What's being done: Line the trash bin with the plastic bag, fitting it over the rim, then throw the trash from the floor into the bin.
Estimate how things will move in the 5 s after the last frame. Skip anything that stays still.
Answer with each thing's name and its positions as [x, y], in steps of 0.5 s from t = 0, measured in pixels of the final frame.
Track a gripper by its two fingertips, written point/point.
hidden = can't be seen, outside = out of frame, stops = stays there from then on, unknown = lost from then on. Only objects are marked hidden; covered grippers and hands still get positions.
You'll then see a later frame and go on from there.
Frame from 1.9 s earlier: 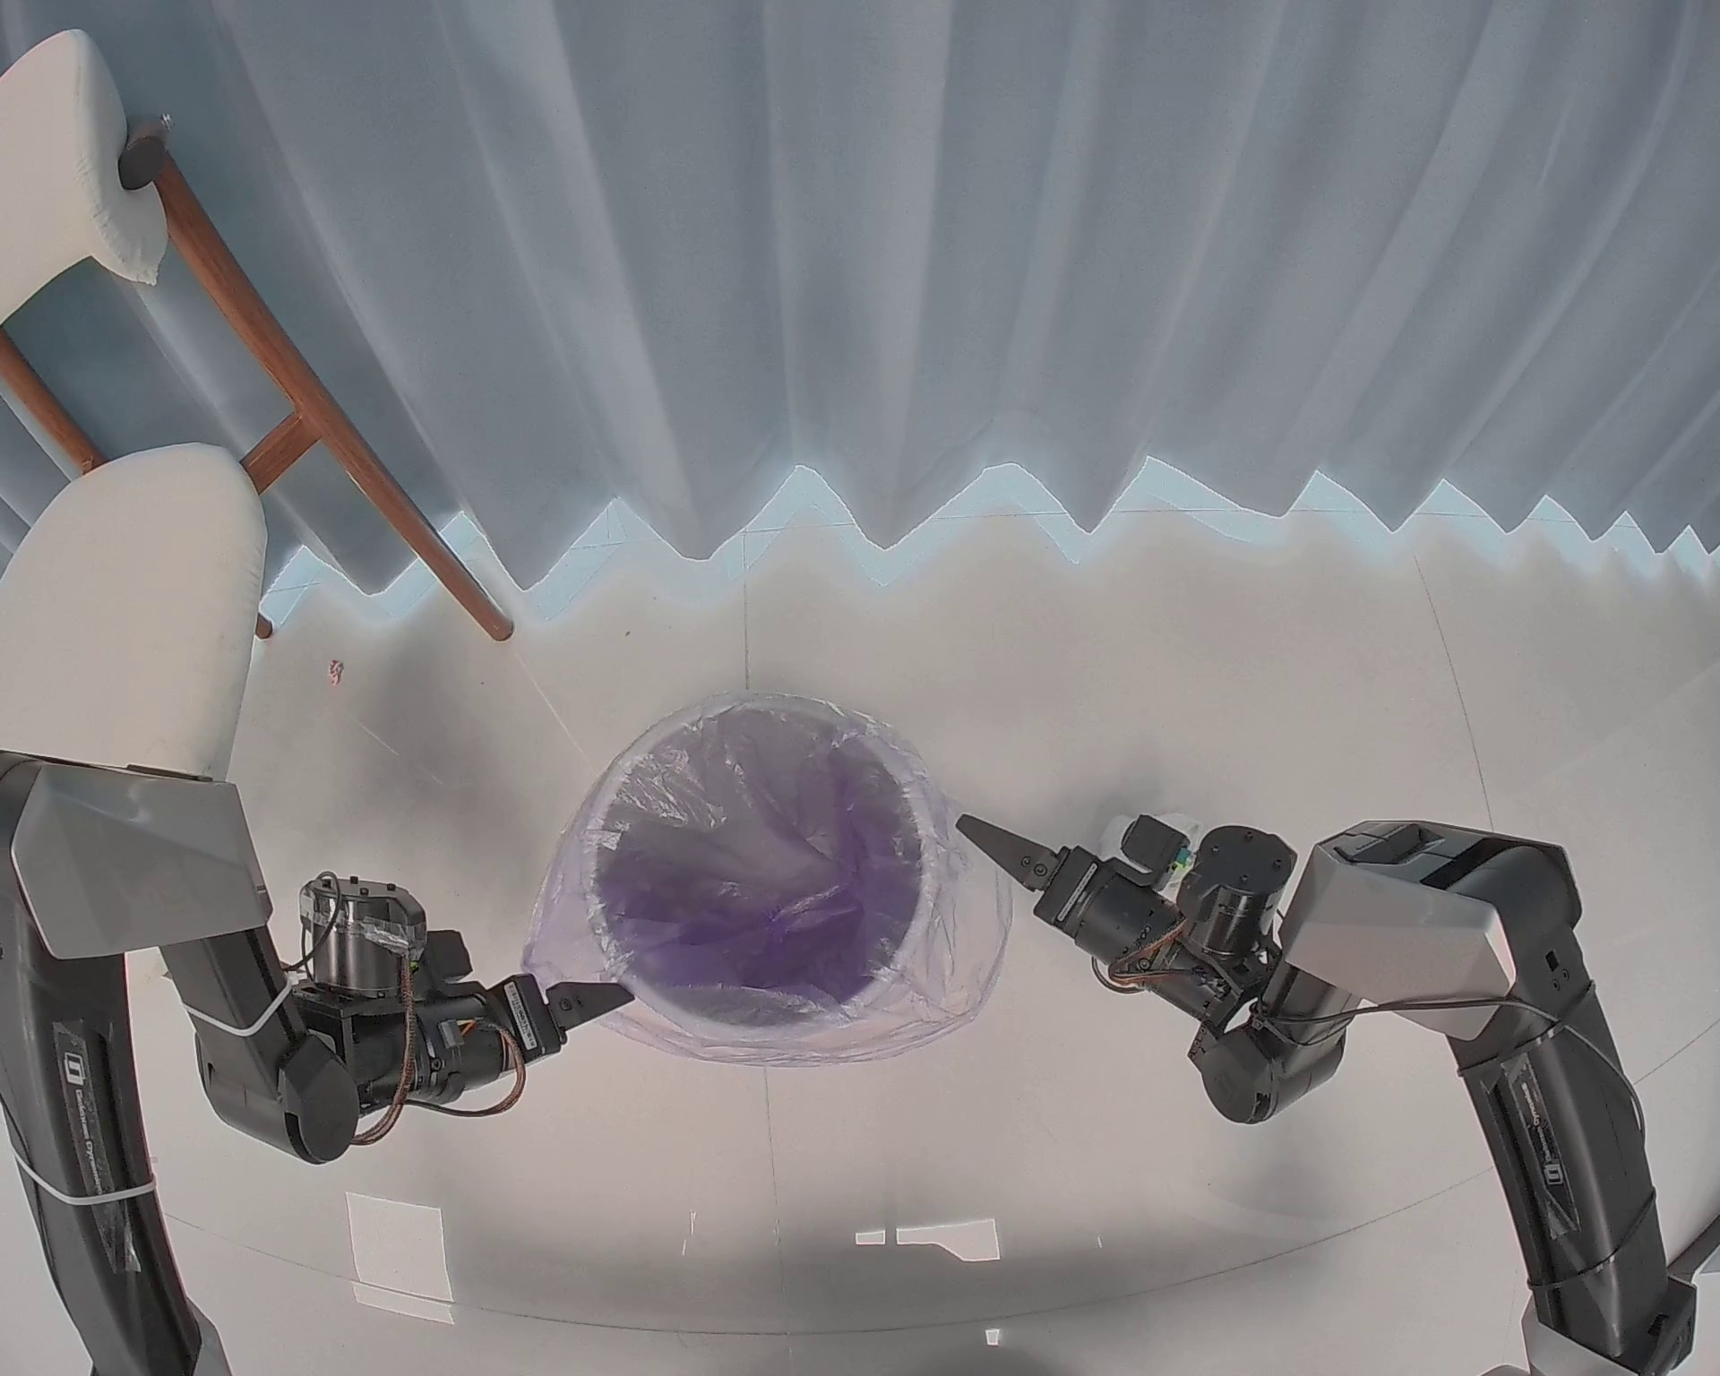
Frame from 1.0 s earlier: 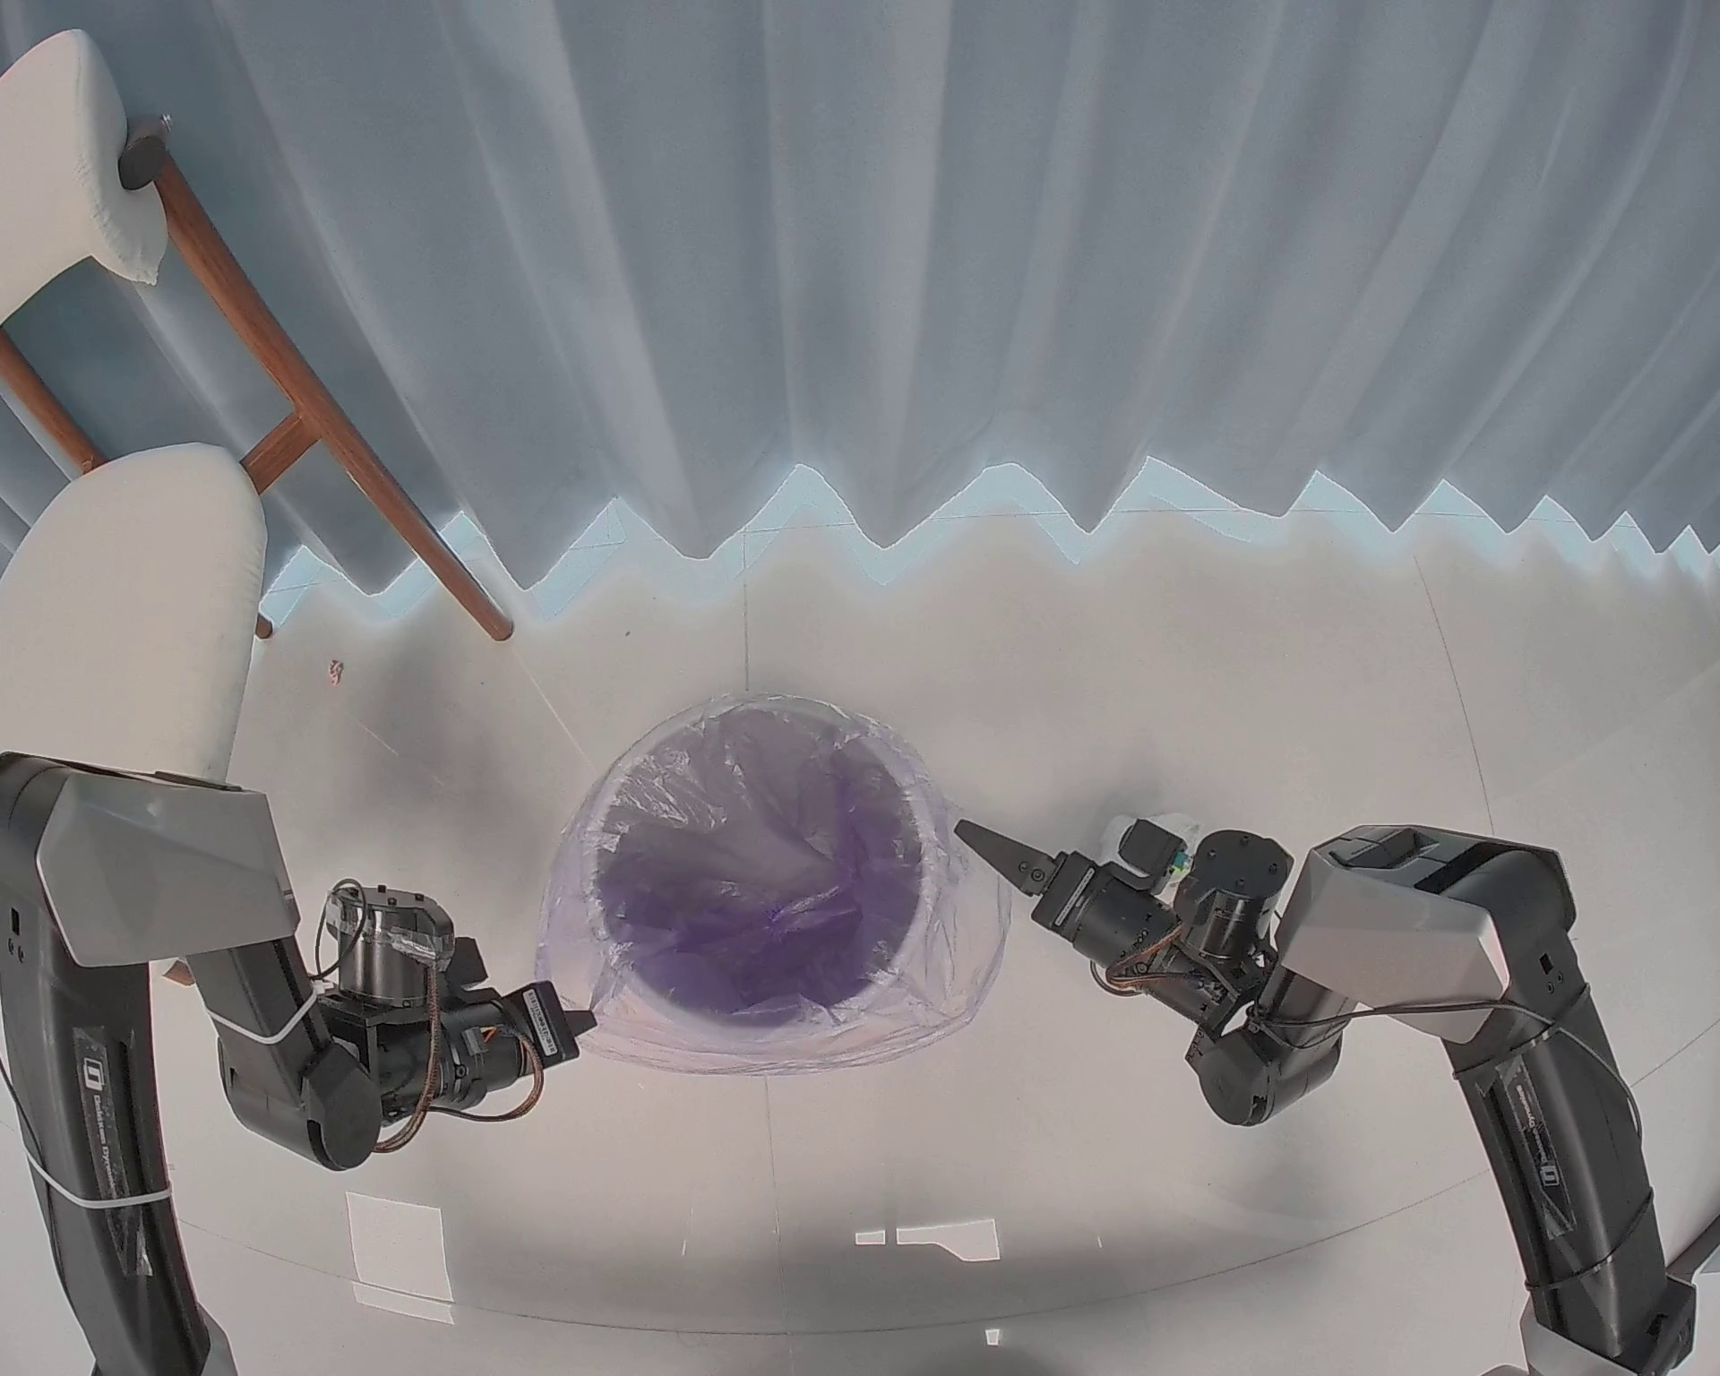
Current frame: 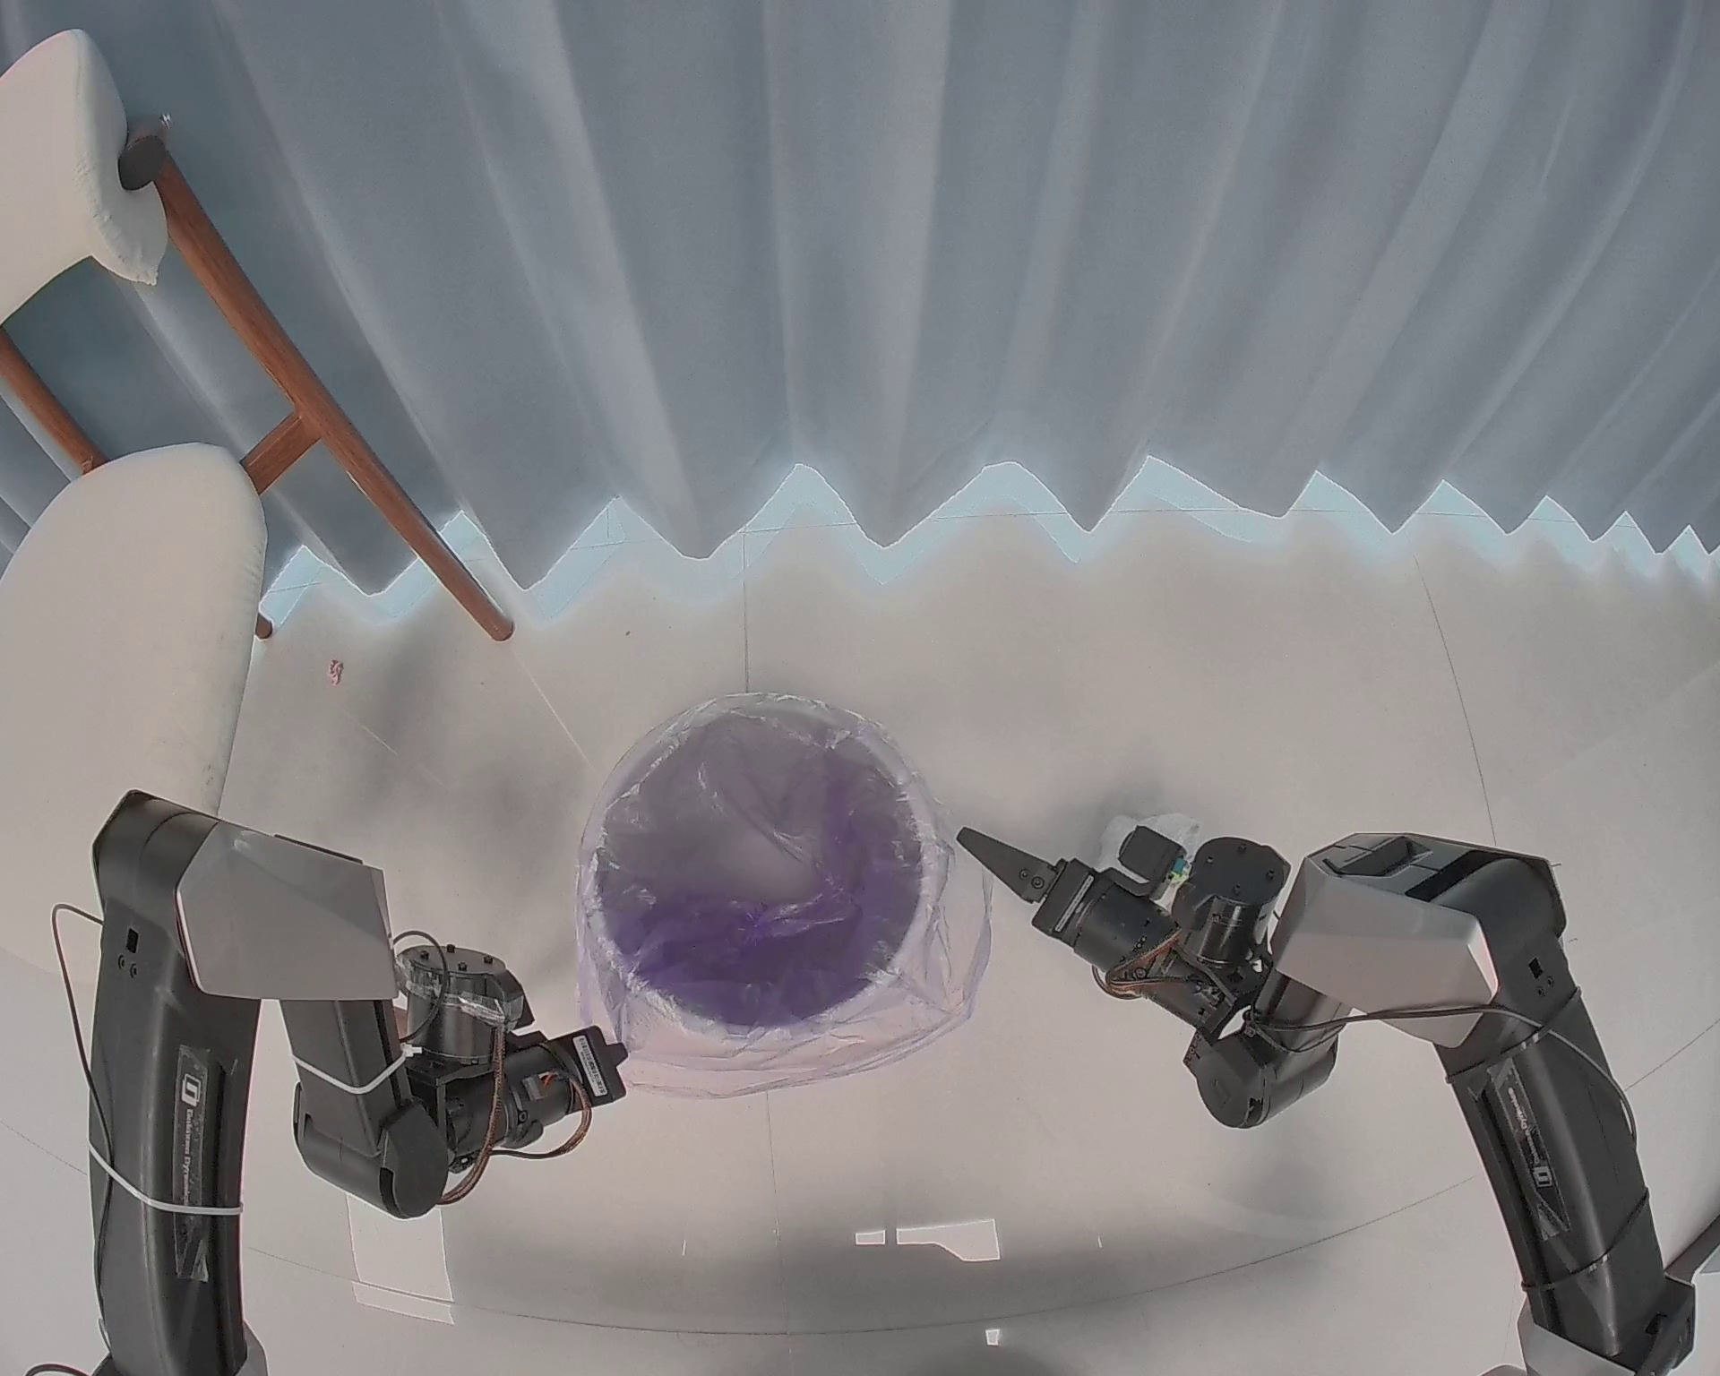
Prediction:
robot's left gripper: [610, 1050]/[621, 1046] [552, 1017]/[647, 986] [507, 950]/[609, 917] [443, 780]/[541, 731] [346, 493]/[379, 336] [305, 491]/[315, 339] [314, 522]/[329, 382] [325, 557]/[353, 441] [348, 595]/[384, 493] [435, 741]/[476, 672] [543, 927]/[617, 875]
robot's right gripper: [963, 845]/[1011, 870] [967, 855]/[1016, 881] [967, 885]/[1018, 914] [939, 927]/[995, 957] [933, 934]/[988, 971] [960, 952]/[964, 955] [954, 956]/[958, 958] [959, 955]/[963, 955] [971, 946]/[975, 945] [935, 927]/[1017, 921] [955, 898]/[1035, 905]

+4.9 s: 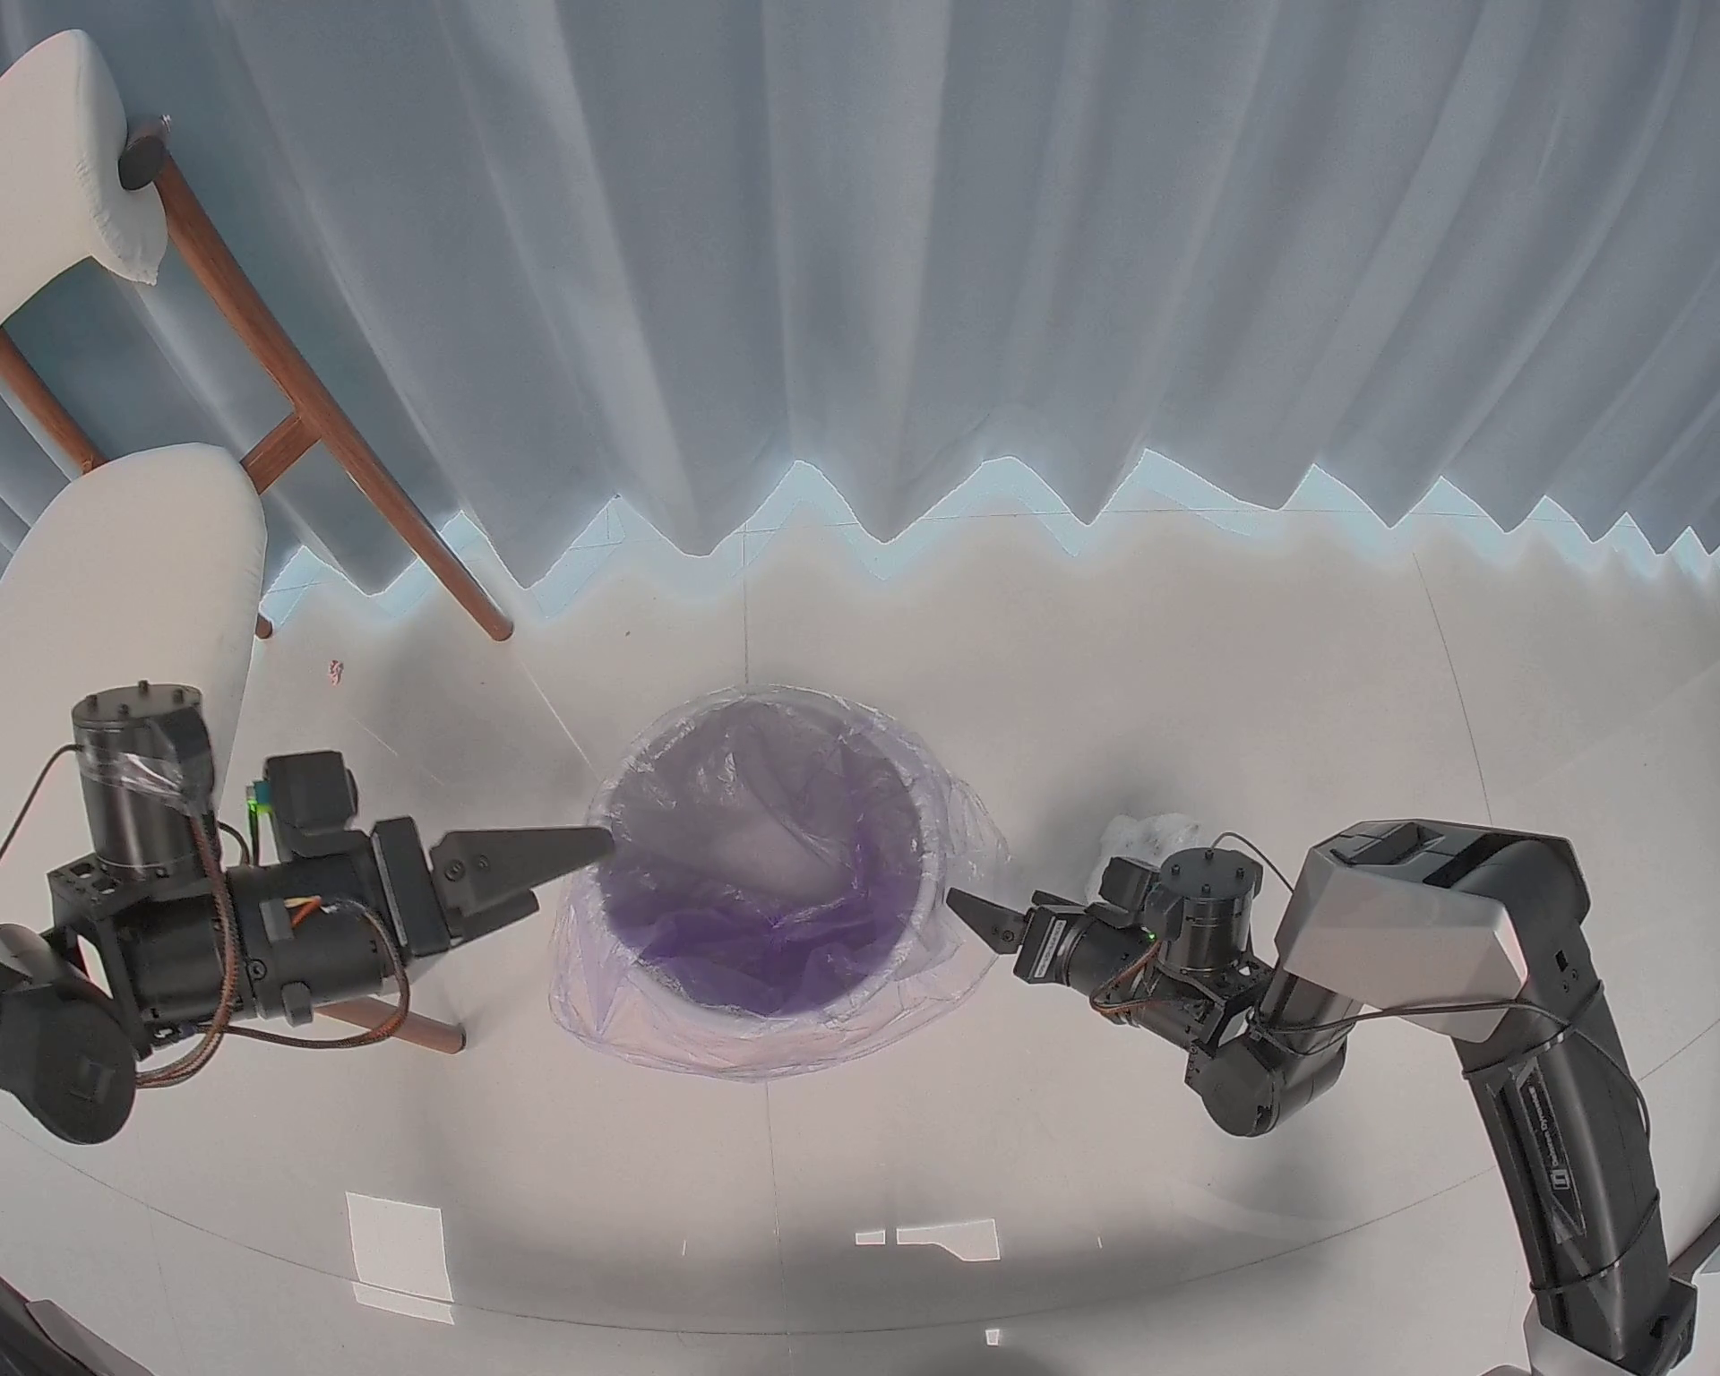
robot's left gripper: [532, 895]/[603, 839] [546, 1070]/[635, 1052] [570, 1086]/[655, 1058] [585, 1067]/[669, 1029] [625, 1049]/[632, 1047] [605, 1027]/[609, 1025] [621, 1056]/[630, 1055] [560, 1093]/[665, 1093] [502, 944]/[618, 944] [435, 568]/[534, 529] [360, 459]/[341, 339]
robot's right gripper: [953, 904]/[1034, 908] [972, 865]/[1050, 876] [970, 847]/[1046, 857] [966, 853]/[1042, 862] [966, 857]/[1041, 865] [965, 863]/[1040, 871] [967, 865]/[1043, 873] [971, 863]/[1047, 871] [992, 834]/[1066, 847] [1022, 756]/[1098, 779] [1046, 707]/[1133, 722]

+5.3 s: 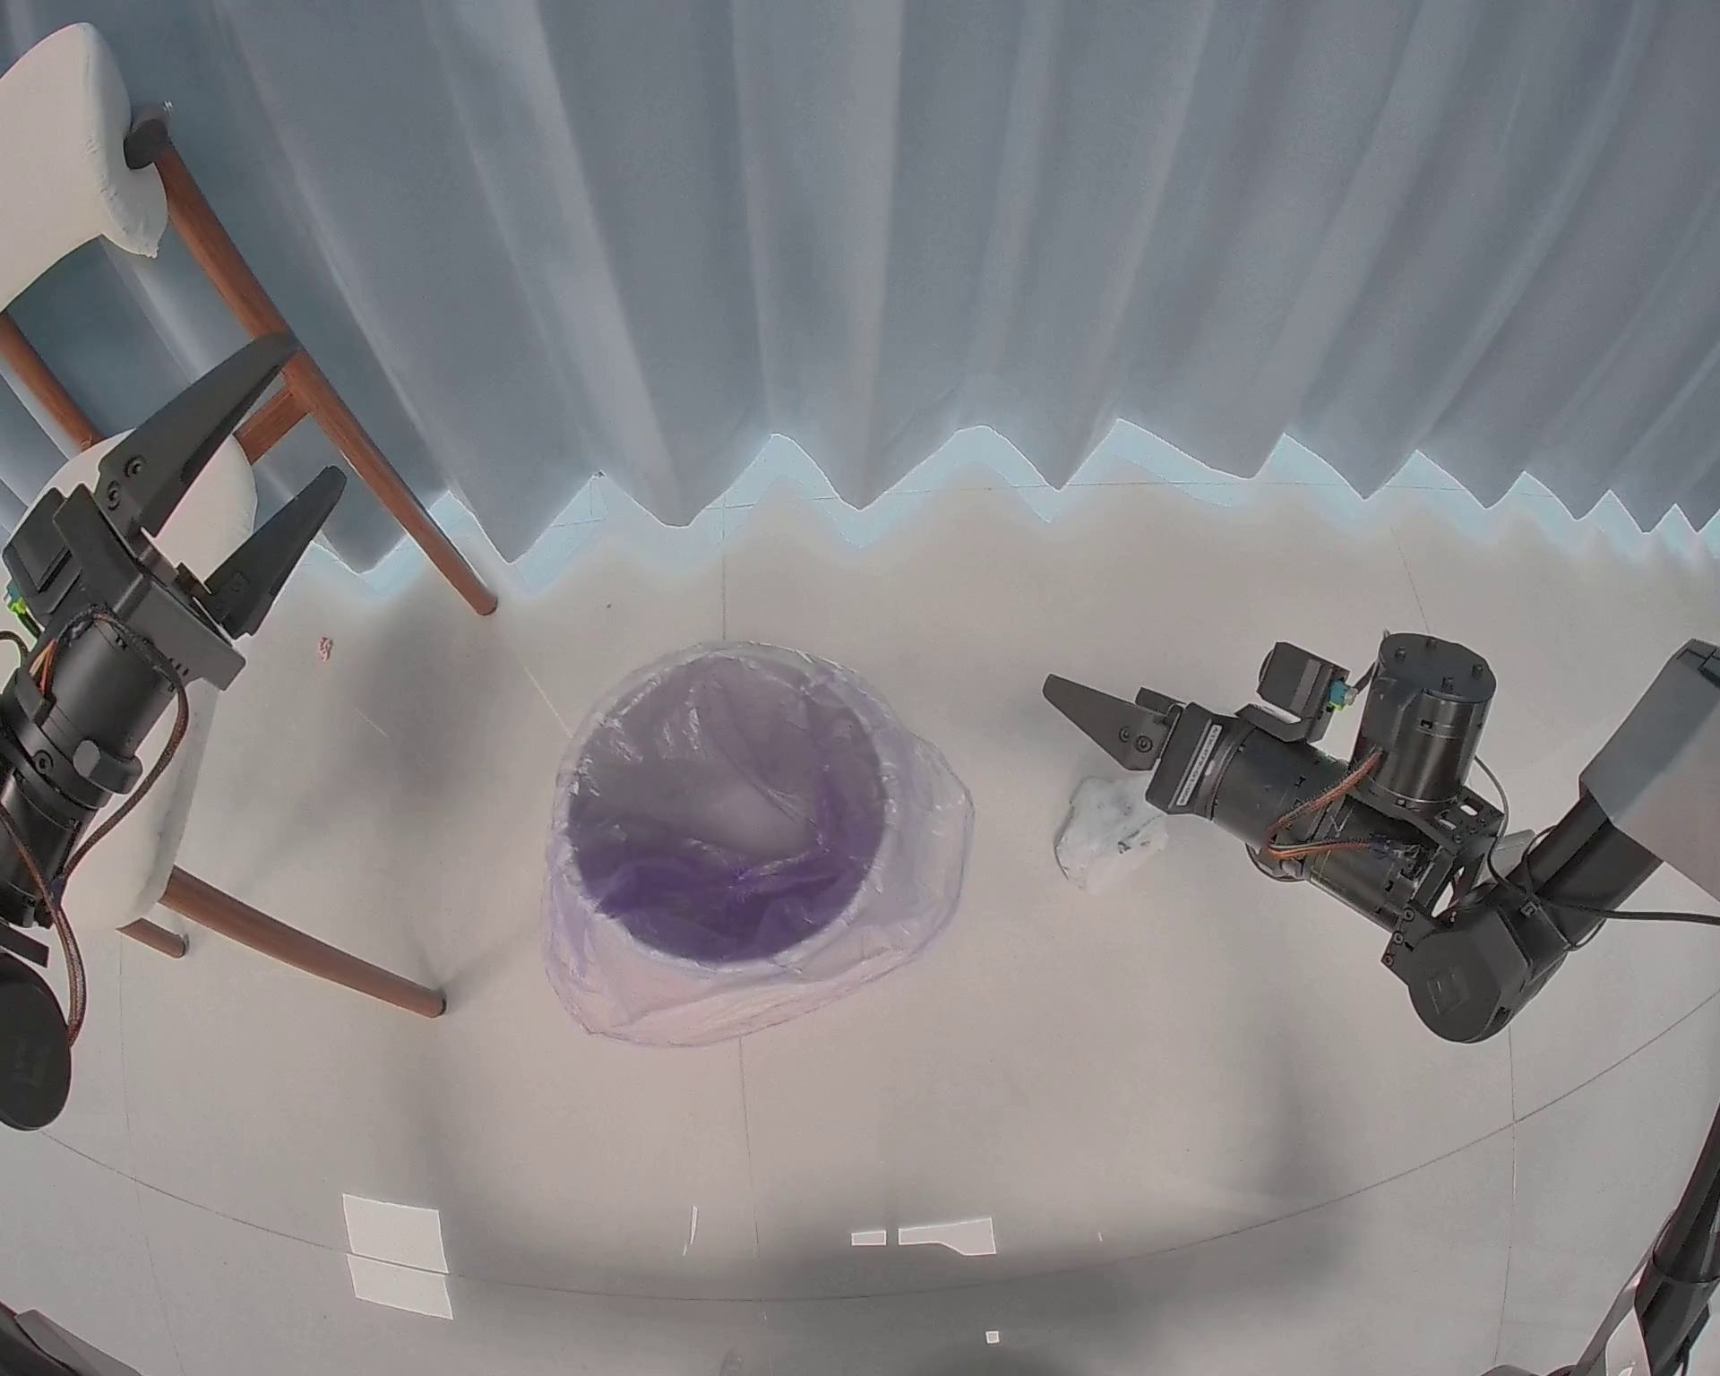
purple plastic bag: [750, 844] [632, 769] [610, 769] [693, 771] [736, 778] [779, 784] [822, 790] [814, 787] [804, 787] stops
round trash bin: [728, 817] [602, 736] [580, 734] [666, 736] [716, 743] [765, 749] [814, 755] stops
crumpled white paper: [1115, 830] [1005, 763] [984, 758] [1059, 755] [1096, 760] [1132, 764] [1169, 769] stops
robot's left gripper: [326, 465]/[274, 338] [332, 499]/[275, 381] [318, 522]/[255, 414] [314, 523]/[258, 425] [310, 514]/[255, 416] [316, 521]/[259, 424] [319, 530]/[261, 434] stops
robot's right gripper: [1051, 698]/[1138, 711] [1046, 709]/[1133, 722] [1034, 733]/[1120, 745] [1011, 758]/[1096, 786] [959, 802]/[1046, 837] [1026, 794]/[1106, 821] [1020, 787]/[1100, 813] [1000, 779]/[1081, 797] [943, 805]/[1026, 818] [948, 788]/[1032, 801] [1006, 745]/[1090, 767]

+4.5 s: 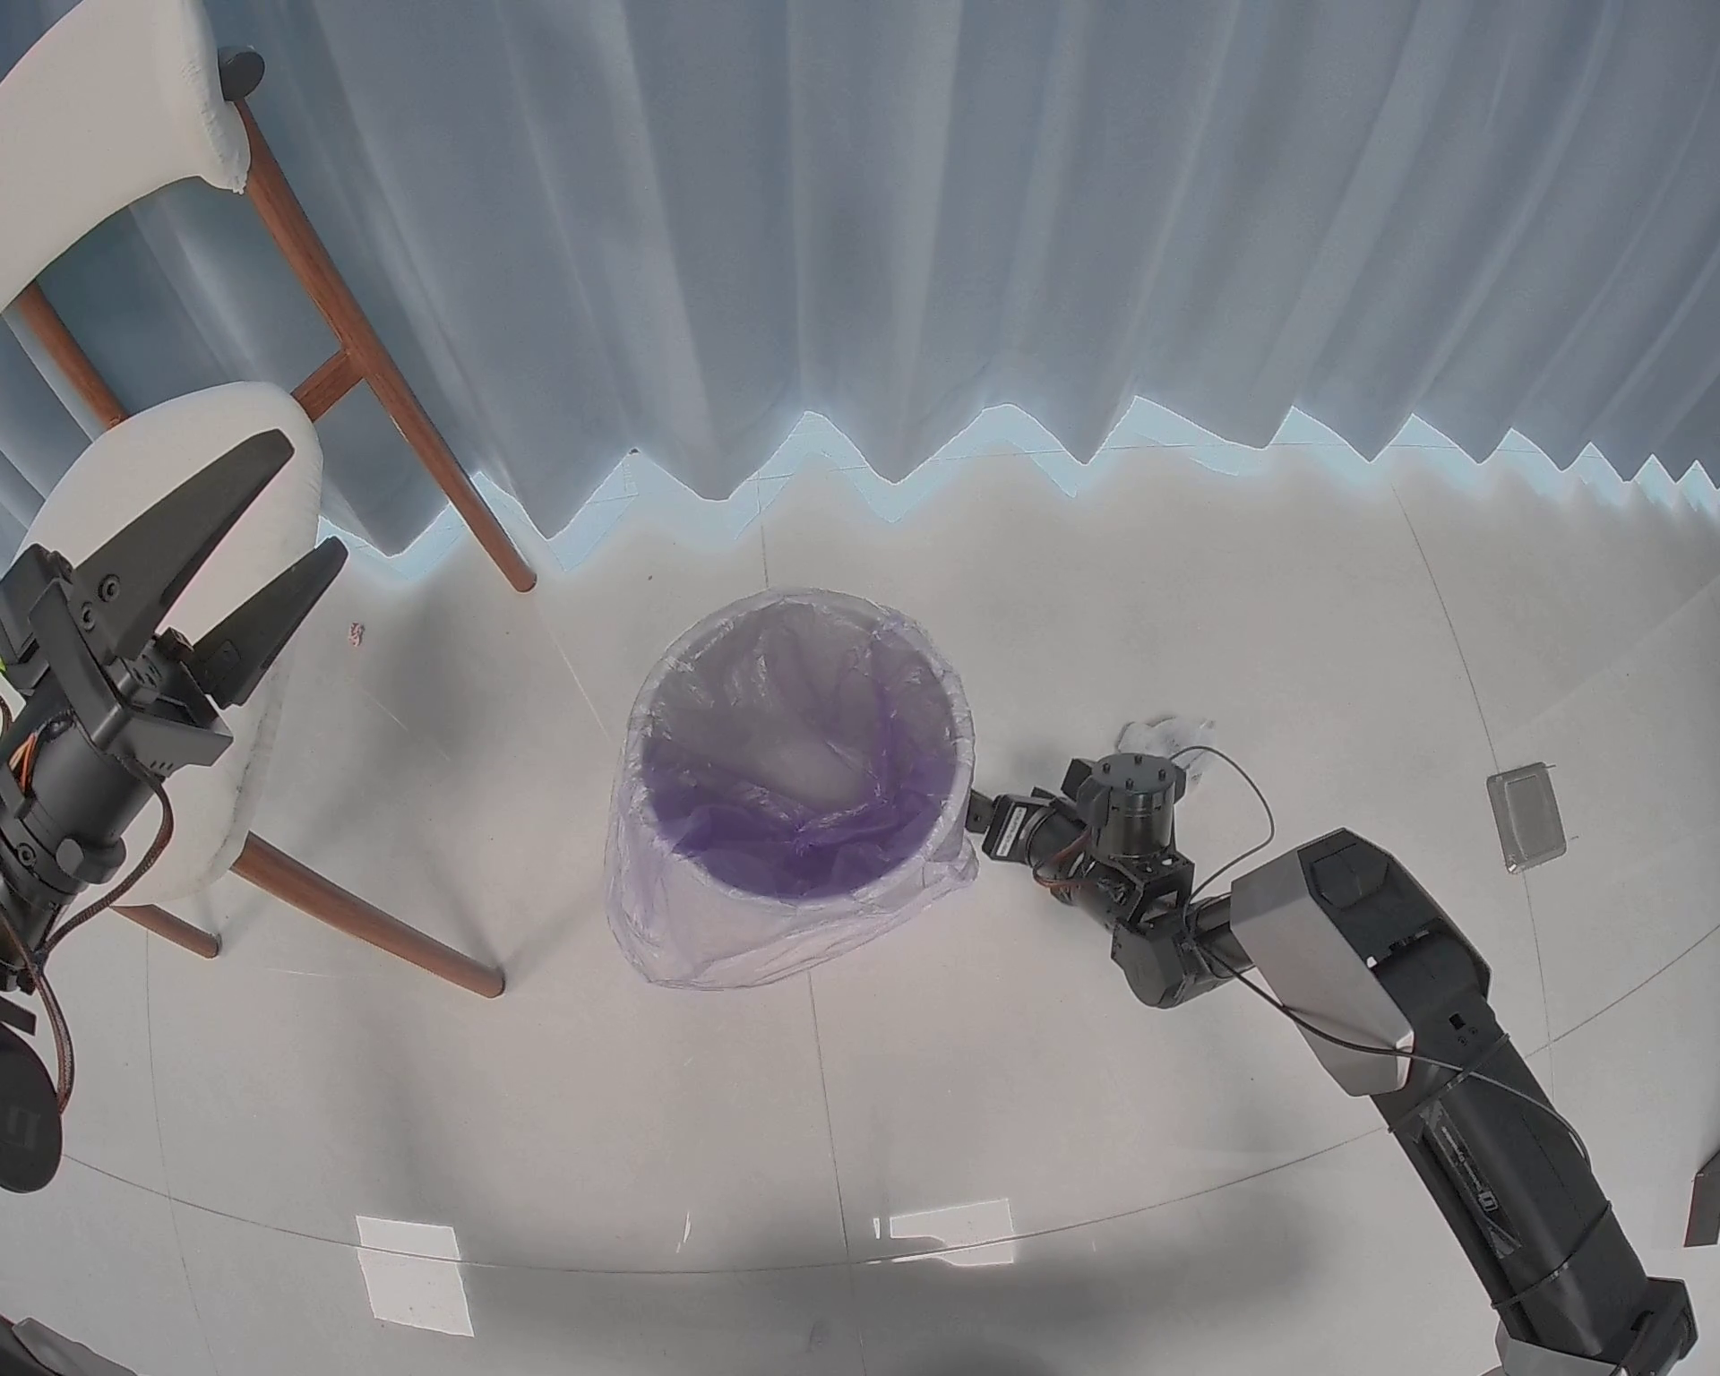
crumpled white paper: [1169, 769] [1169, 769] [1169, 769] [1165, 771] [1162, 774] [1164, 771] [1170, 769] [1185, 754] [1185, 680] [1183, 653] [1065, 618]
robot's left gripper: [326, 536]/[265, 440] [326, 534]/[257, 439] [329, 534]/[259, 440] [331, 537]/[261, 440] [334, 544]/[264, 447] [339, 552]/[272, 456] [348, 567]/[280, 473] [351, 572]/[286, 483] [356, 577]/[290, 489] [359, 576]/[287, 488] [356, 571]/[272, 485]
robot's right gripper: [948, 788]/[1032, 801] [1006, 745]/[1090, 767] [1100, 764]/[1188, 777] [1166, 754]/[1254, 754] [1150, 739]/[1238, 741] [1123, 732]/[1212, 732] [1150, 766]/[1236, 768] [1187, 774]/[1198, 774] [1192, 691]/[1203, 692] [1197, 678]/[1210, 678] [1062, 618]/[1076, 616]

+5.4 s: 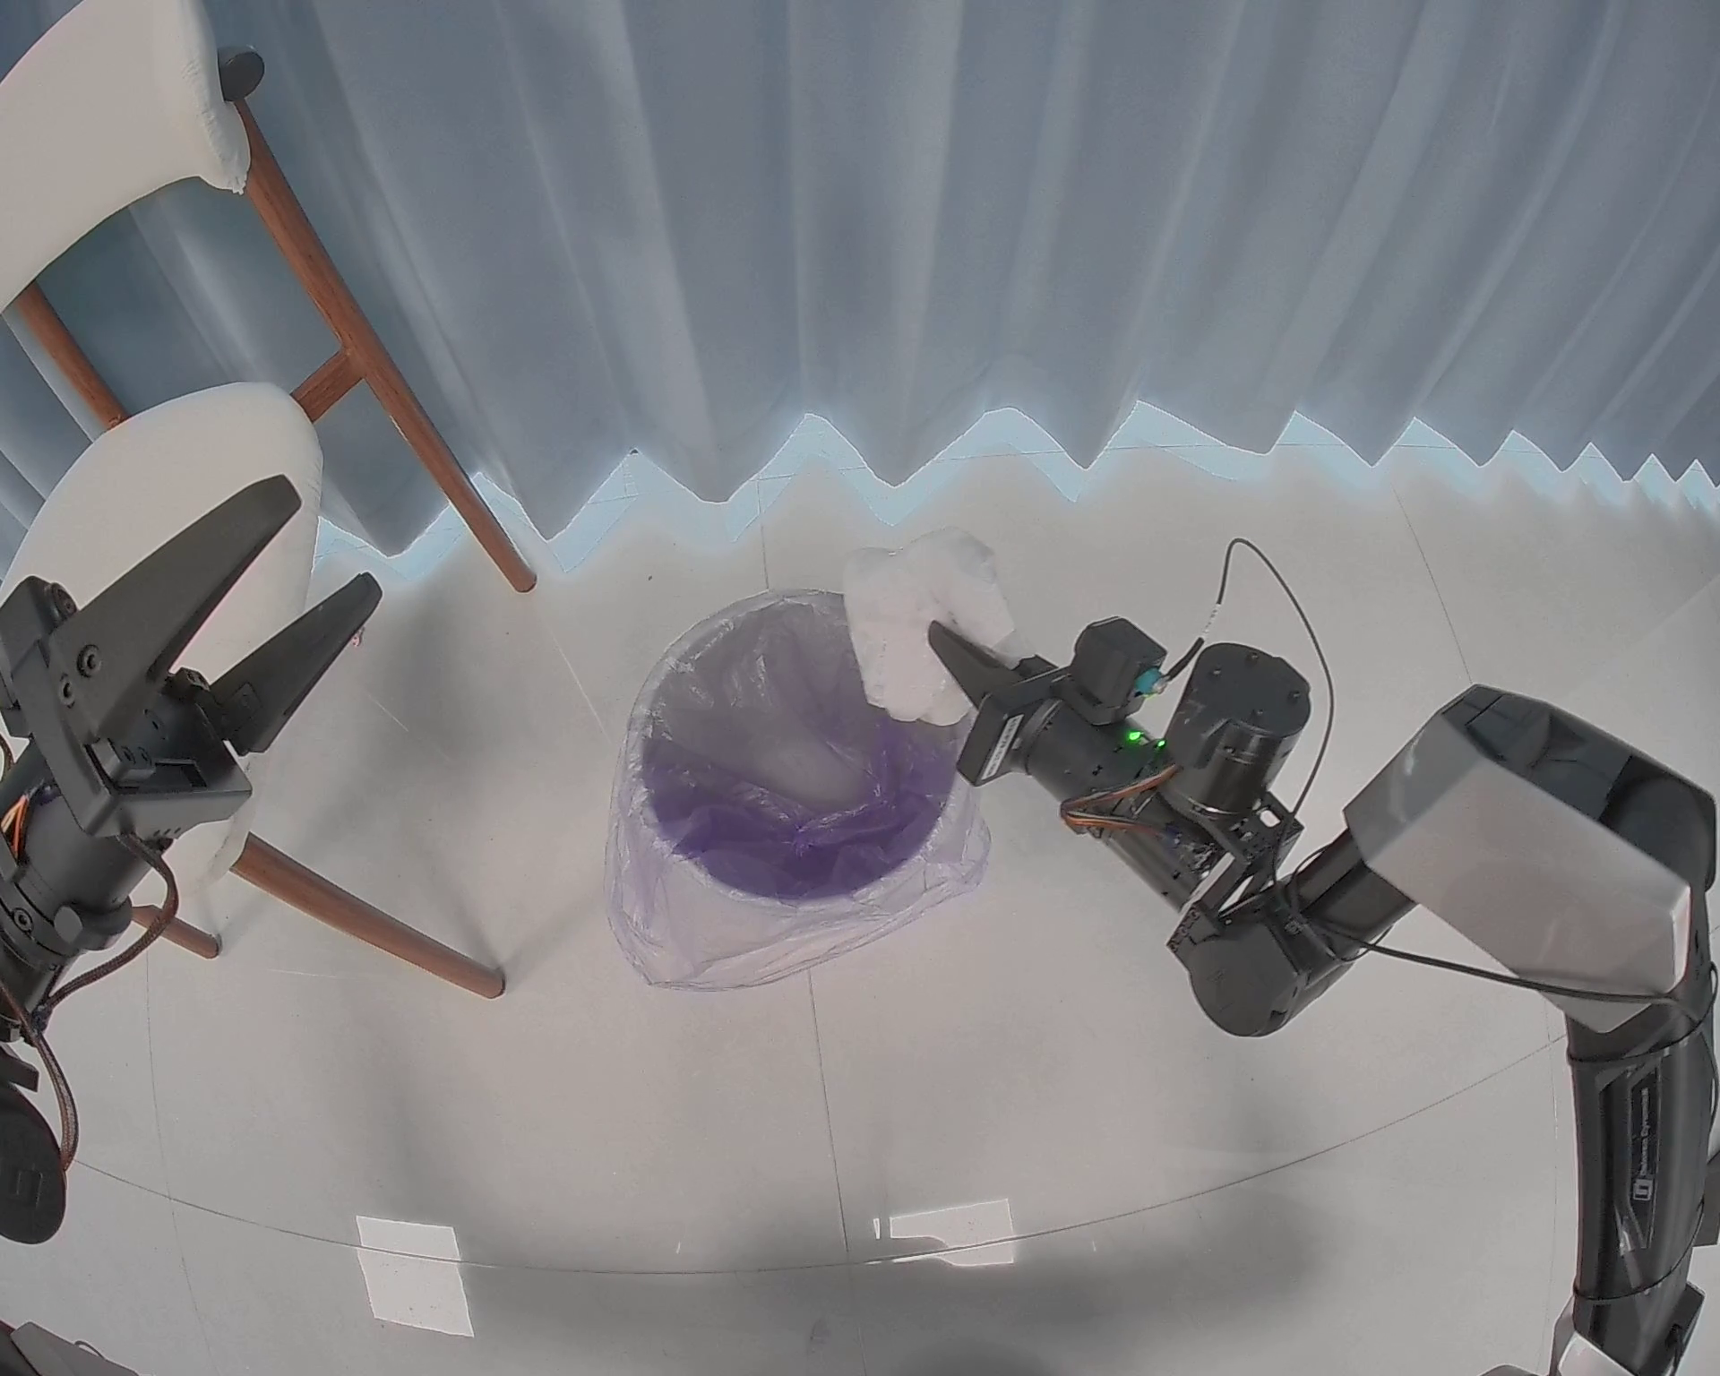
crumpled white paper: [930, 626] [833, 707] [811, 745] [789, 783] [799, 788] stops
robot's left gripper: [356, 574]/[265, 489] [358, 577]/[266, 493] [362, 579]/[268, 495] [361, 578]/[267, 494] [353, 572]/[254, 488] [348, 571]/[264, 513] [315, 566]/[275, 611] [217, 623]/[227, 650] [67, 855]/[75, 954] [149, 1135]/[243, 1287] [119, 1165]/[244, 1237]
robot's right gripper: [932, 641]/[946, 636] [839, 720]/[853, 714] [833, 746]/[847, 741] [786, 752]/[894, 709] [800, 723]/[911, 683] [906, 737]/[1026, 702] [1193, 733]/[1307, 708] [1468, 727]/[1550, 712] [1613, 941]/[1676, 886] [1624, 1129]/[1700, 1063] [1623, 1153]/[1705, 1085]

